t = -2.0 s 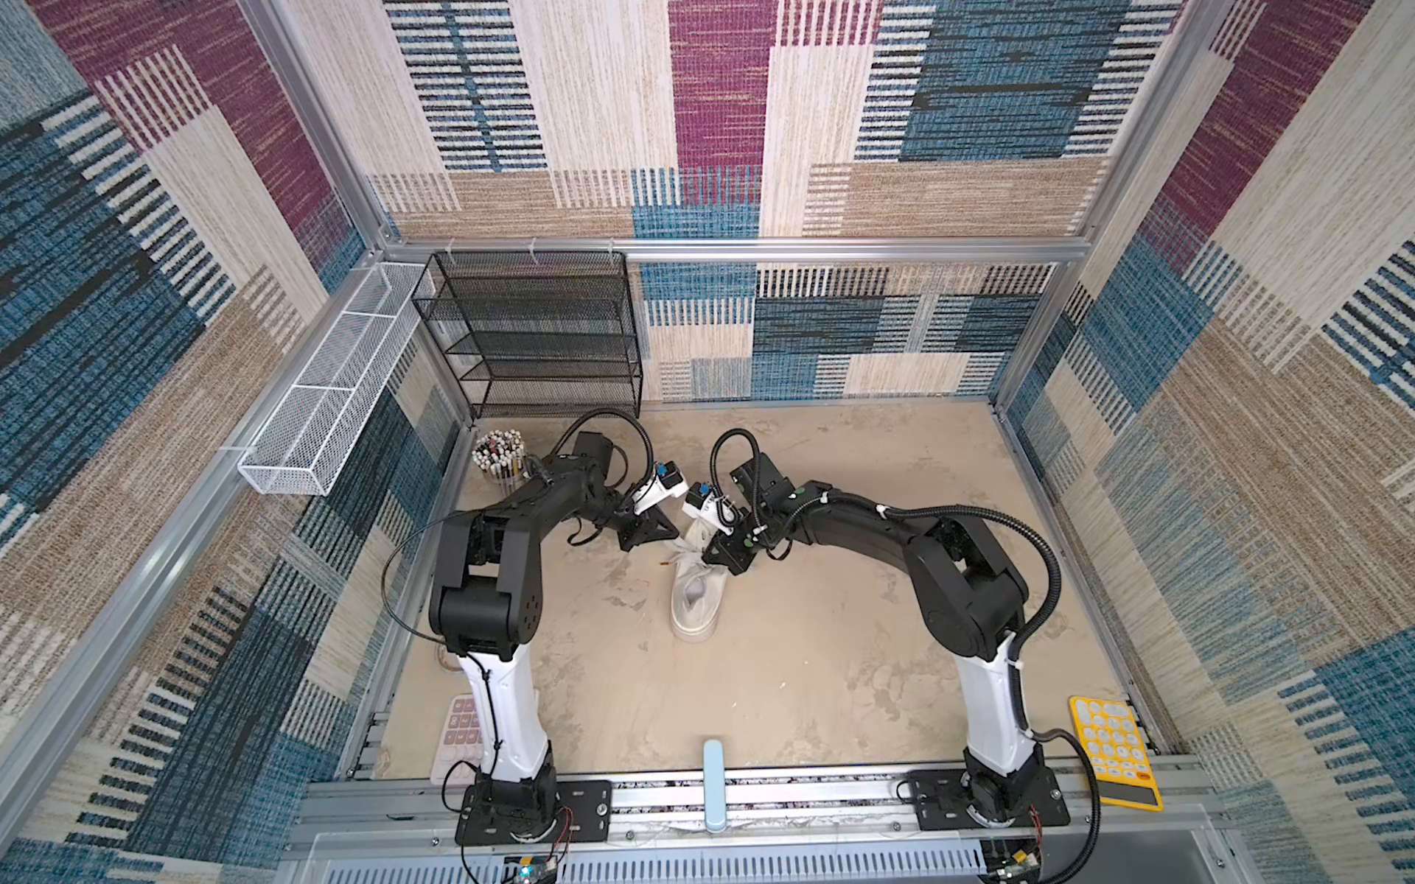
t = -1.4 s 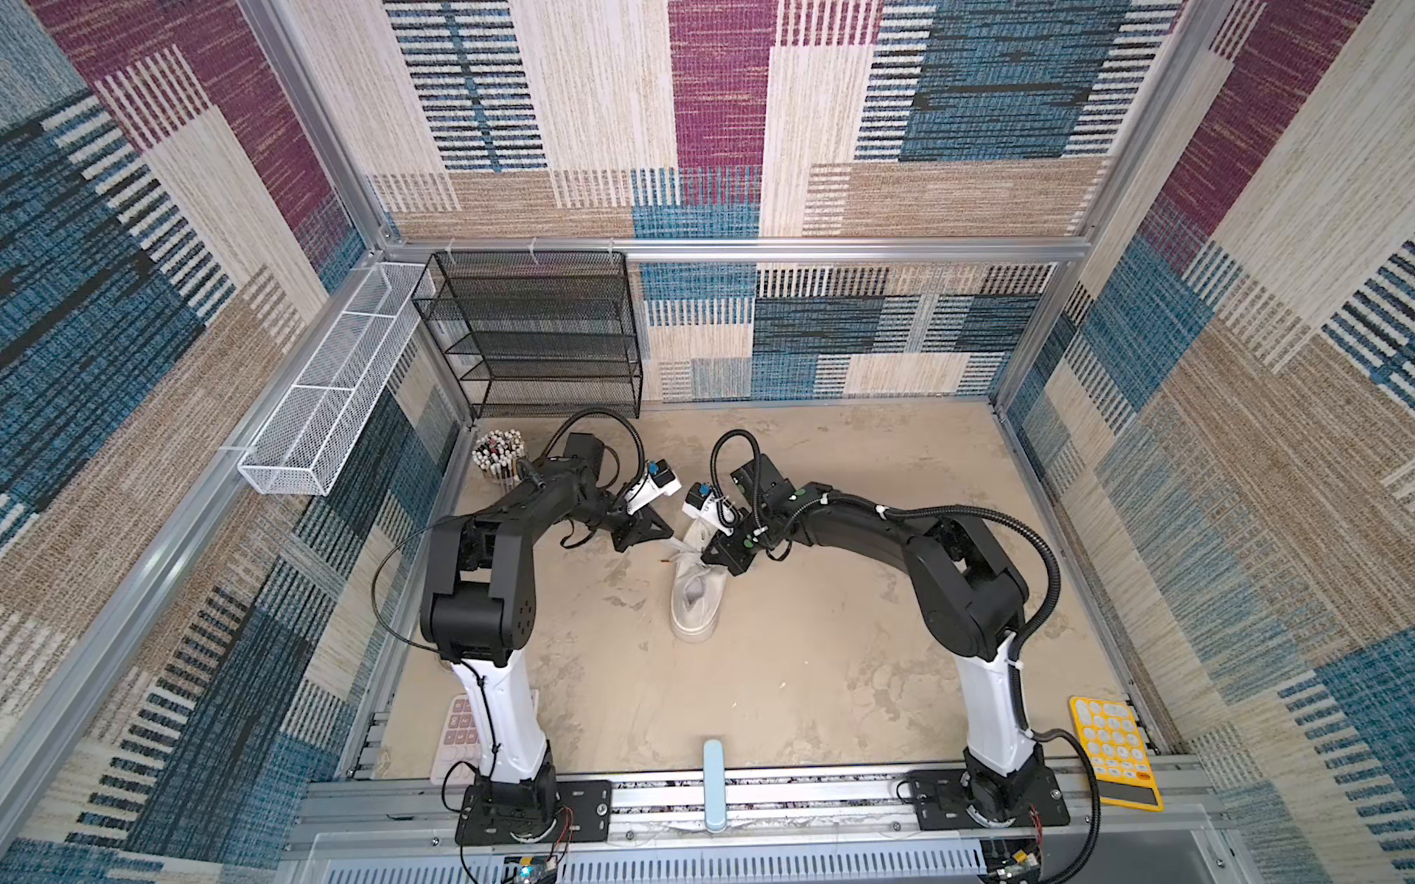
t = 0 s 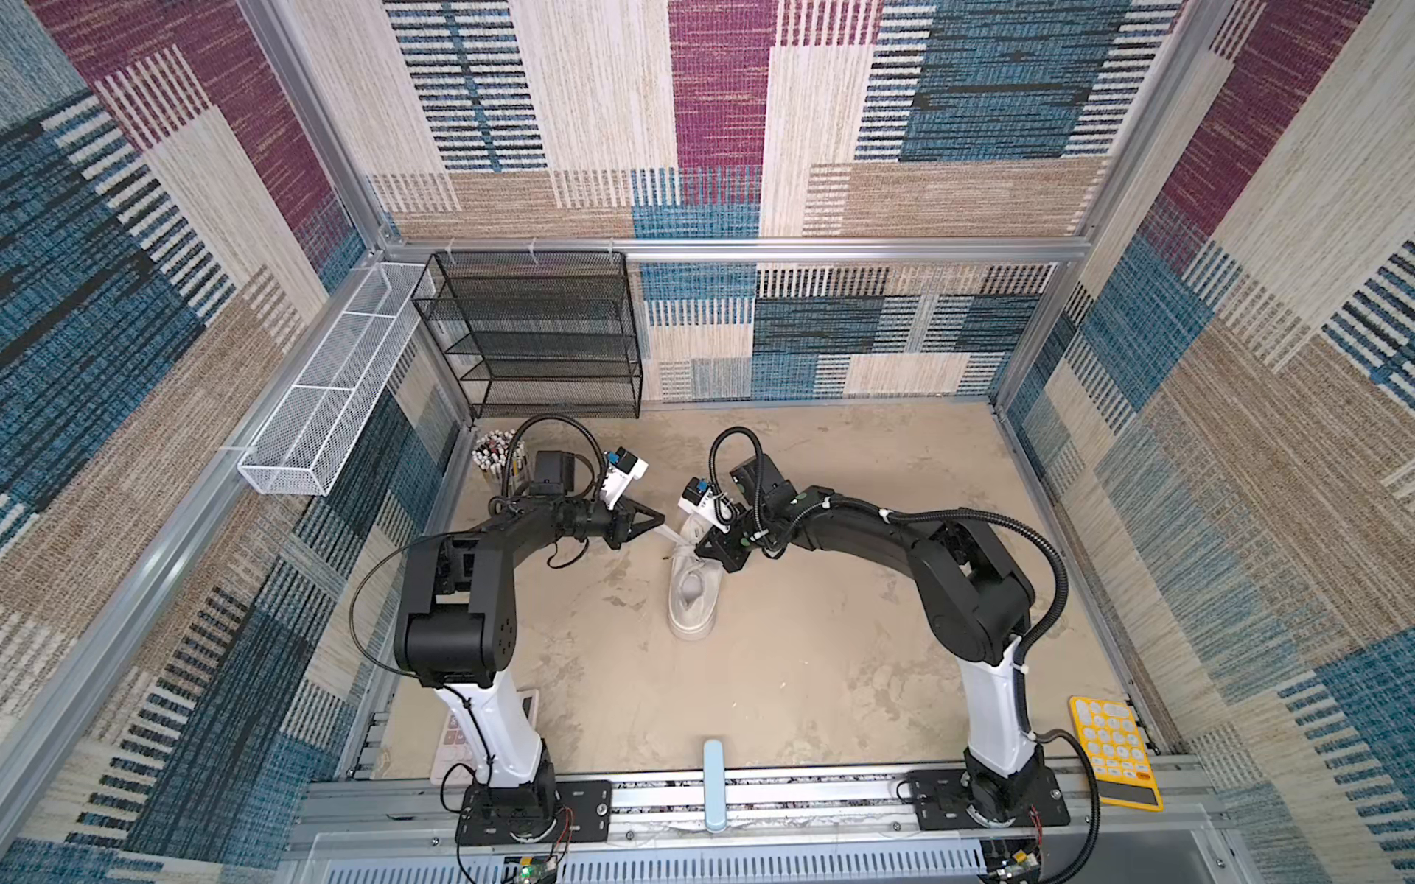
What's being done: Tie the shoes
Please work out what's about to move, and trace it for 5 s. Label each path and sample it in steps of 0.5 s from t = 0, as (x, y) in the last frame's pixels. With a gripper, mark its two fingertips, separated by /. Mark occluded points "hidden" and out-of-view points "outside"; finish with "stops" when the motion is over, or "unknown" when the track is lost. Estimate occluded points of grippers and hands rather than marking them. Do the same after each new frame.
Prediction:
robot's left gripper: (661, 518)/(662, 518) (665, 505)/(665, 506) (664, 508)/(664, 508) (663, 507)/(663, 508) (665, 511)/(666, 511) (671, 507)/(672, 507) (672, 499)/(674, 501) (633, 478)/(654, 497) (660, 539)/(667, 565) (672, 543)/(675, 565) (679, 545)/(679, 548)
robot's right gripper: (701, 553)/(702, 552) (708, 553)/(717, 543) (724, 569)/(735, 558) (731, 569)/(731, 569) (747, 548)/(748, 547) (744, 555)/(745, 555) (735, 595)/(746, 584) (744, 576)/(760, 562) (724, 543)/(738, 530) (727, 541)/(740, 529) (707, 551)/(717, 539)

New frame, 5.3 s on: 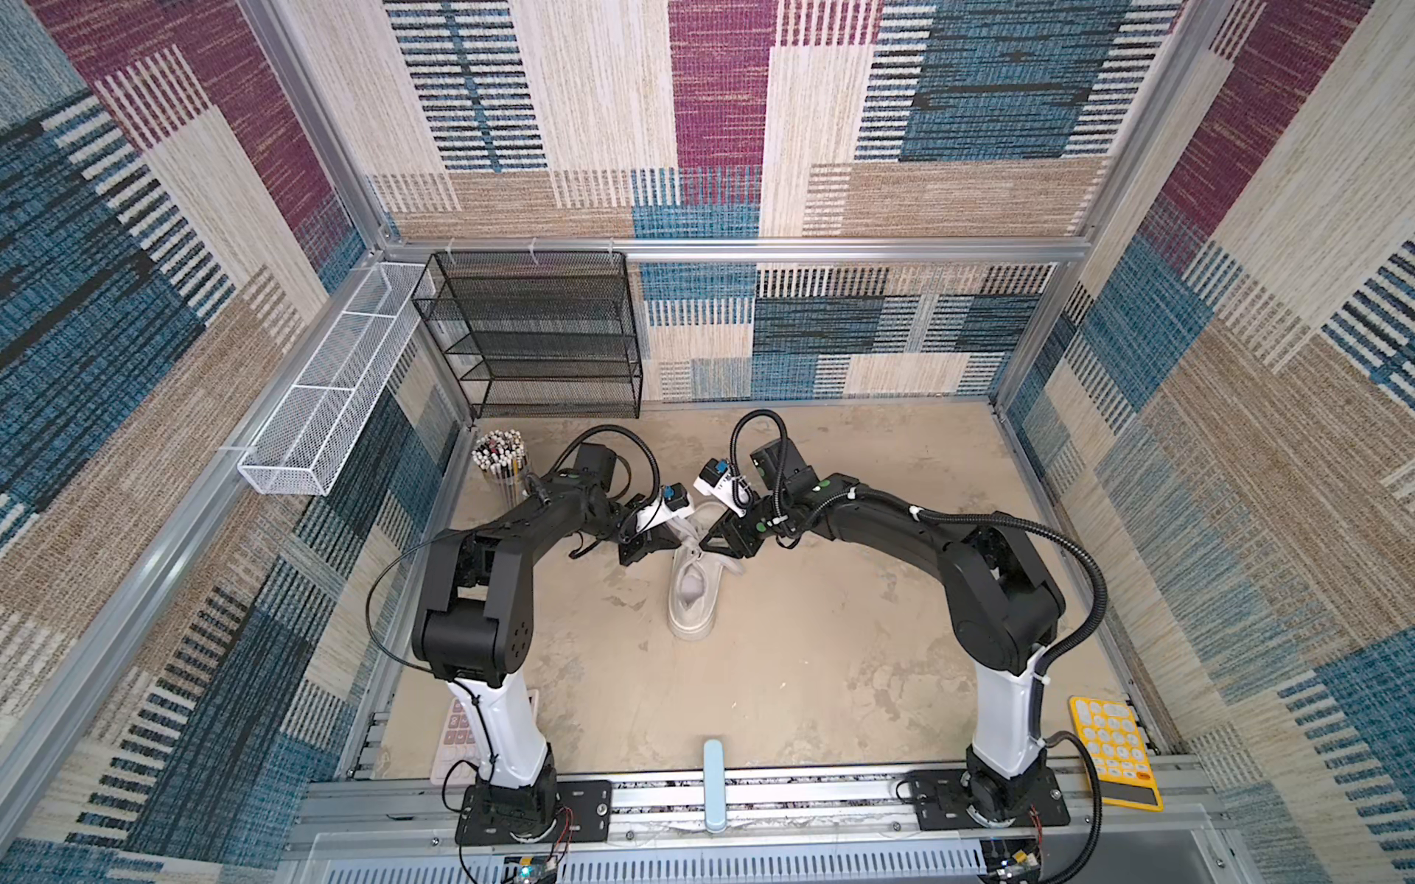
robot's left gripper: (679, 545)/(679, 546) (675, 537)/(679, 560) (684, 539)/(686, 553) (683, 550)/(683, 551) (678, 549)/(678, 550) (662, 555)/(663, 556) (652, 558)/(652, 559) (645, 526)/(657, 573) (650, 512)/(669, 556) (648, 503)/(678, 532) (648, 494)/(679, 521)
robot's right gripper: (701, 547)/(710, 535) (695, 549)/(704, 537) (698, 550)/(706, 539) (692, 545)/(700, 536) (699, 548)/(702, 544) (700, 548)/(703, 545) (700, 548)/(703, 545) (720, 518)/(730, 509) (739, 536)/(751, 528) (749, 550)/(758, 539) (739, 555)/(746, 542)

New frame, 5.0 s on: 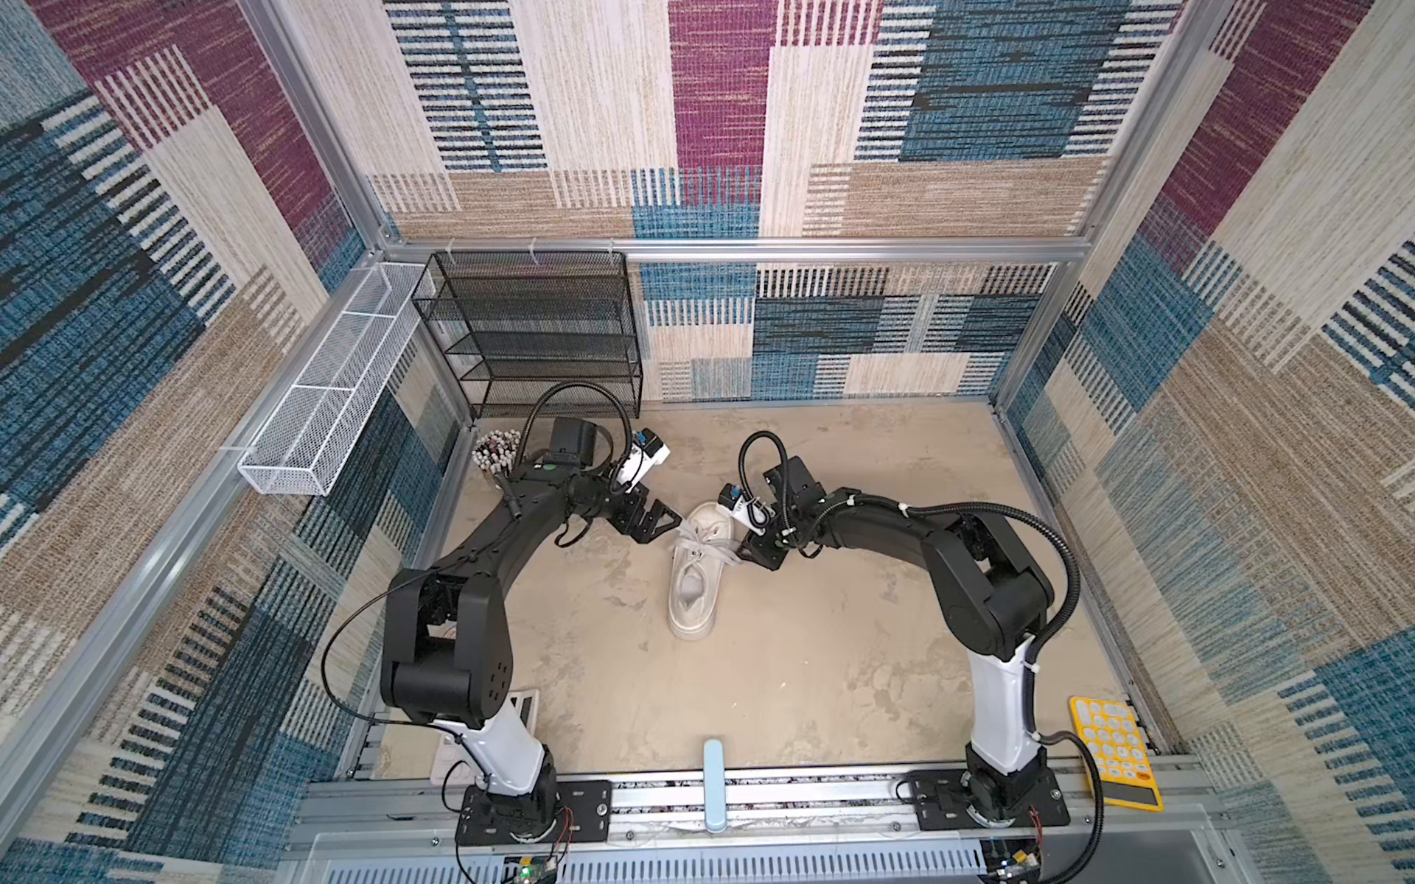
robot's left gripper: (648, 494)/(679, 521) (646, 499)/(678, 525) (643, 503)/(676, 529) (634, 514)/(670, 537) (651, 550)/(692, 564) (647, 581)/(687, 588) (652, 571)/(689, 575) (649, 573)/(687, 577) (647, 569)/(686, 573) (647, 557)/(685, 563) (640, 552)/(681, 561)
robot's right gripper: (739, 555)/(746, 542) (746, 546)/(746, 546) (742, 553)/(752, 535) (735, 551)/(738, 543) (745, 548)/(746, 547) (746, 542)/(746, 542) (762, 547)/(762, 546) (769, 546)/(770, 545) (772, 545)/(773, 545) (767, 547)/(774, 538) (770, 538)/(780, 525)

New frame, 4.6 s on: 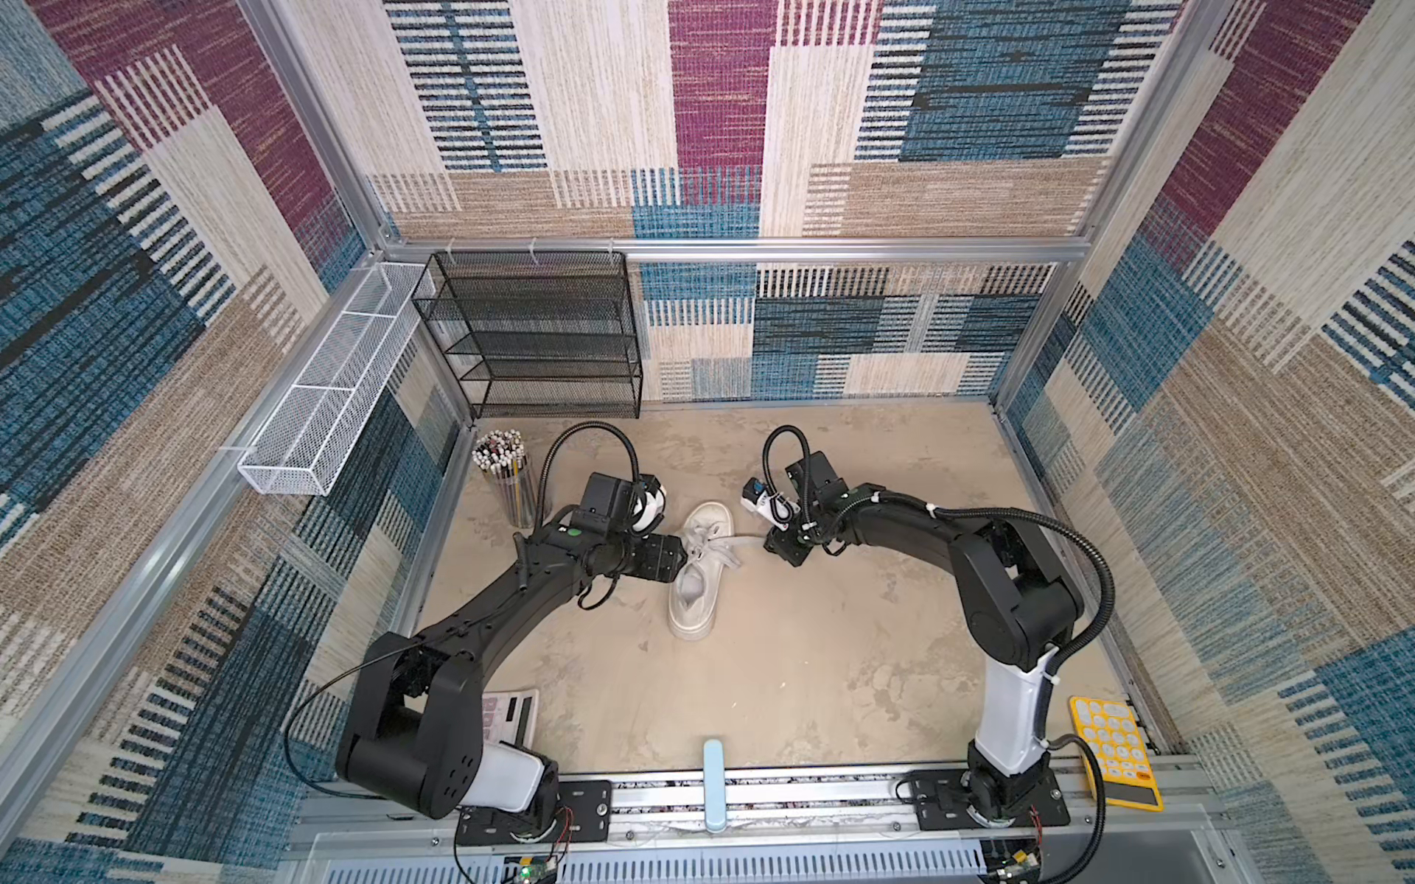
robot's left gripper: (646, 552)/(685, 559) (642, 555)/(682, 564) (645, 561)/(683, 568) (647, 563)/(684, 568) (653, 577)/(688, 582) stops
robot's right gripper: (767, 547)/(773, 538) (766, 533)/(777, 520) (707, 544)/(716, 531) (698, 542)/(702, 536) (700, 534)/(700, 533) (694, 519)/(694, 519) (692, 522)/(697, 515) (701, 540)/(705, 535) (697, 532)/(698, 531) (693, 520)/(693, 519) (689, 514)/(689, 514)

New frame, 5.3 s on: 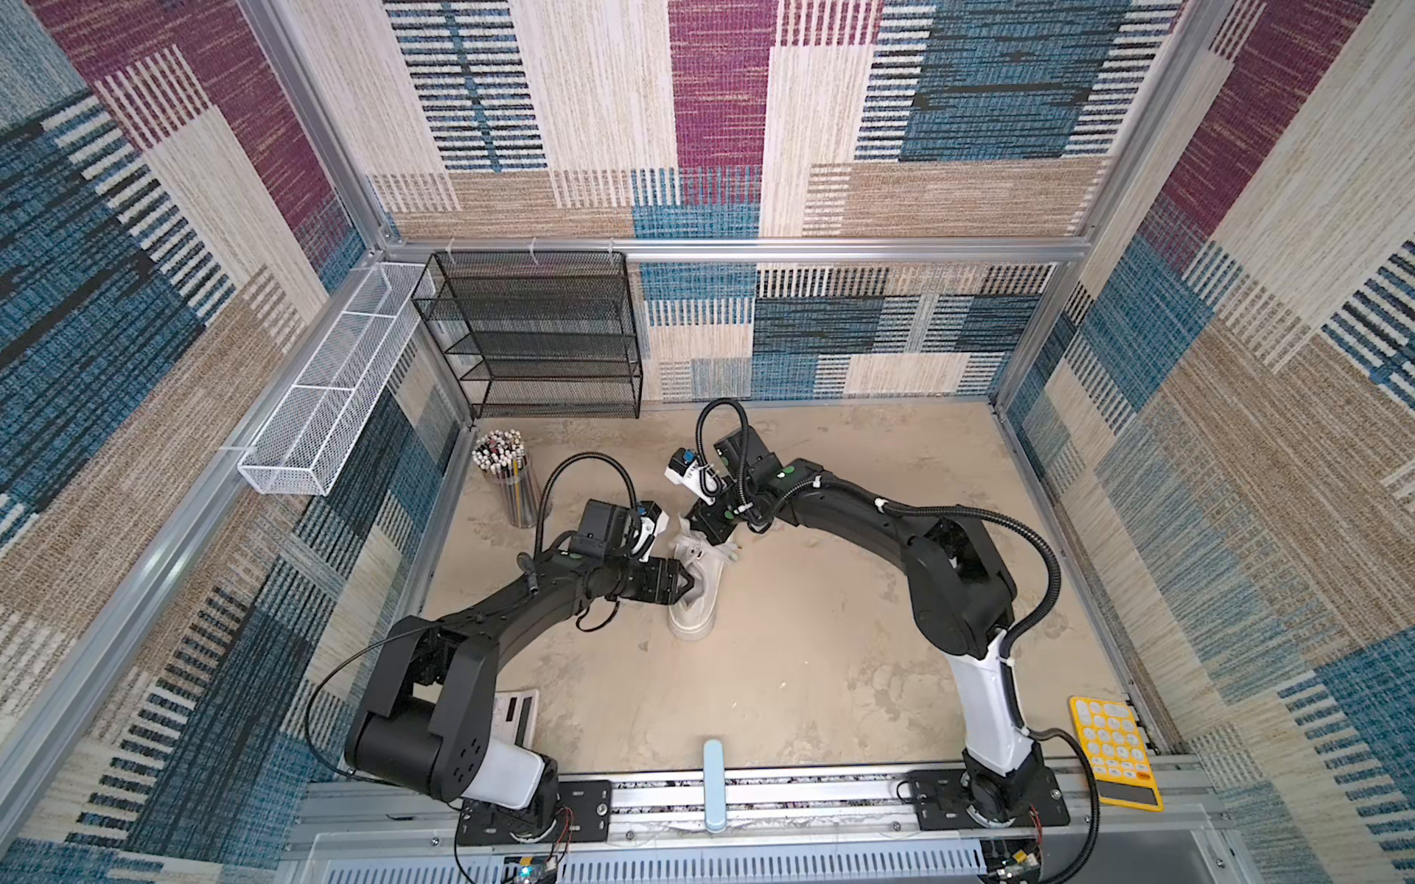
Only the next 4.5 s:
robot's left gripper: (659, 579)/(693, 584) (632, 572)/(667, 574) (623, 571)/(658, 572) (661, 533)/(690, 556) (682, 546)/(702, 564) (684, 550)/(701, 565) (687, 546)/(689, 548) (681, 533)/(682, 534) stops
robot's right gripper: (685, 524)/(685, 524) (717, 522)/(727, 511) (703, 537)/(709, 530) (749, 531)/(756, 525) (757, 531)/(763, 526) (757, 528)/(762, 524) (751, 536)/(756, 532) (739, 548)/(742, 545) (727, 555)/(734, 549) (727, 546)/(737, 537)

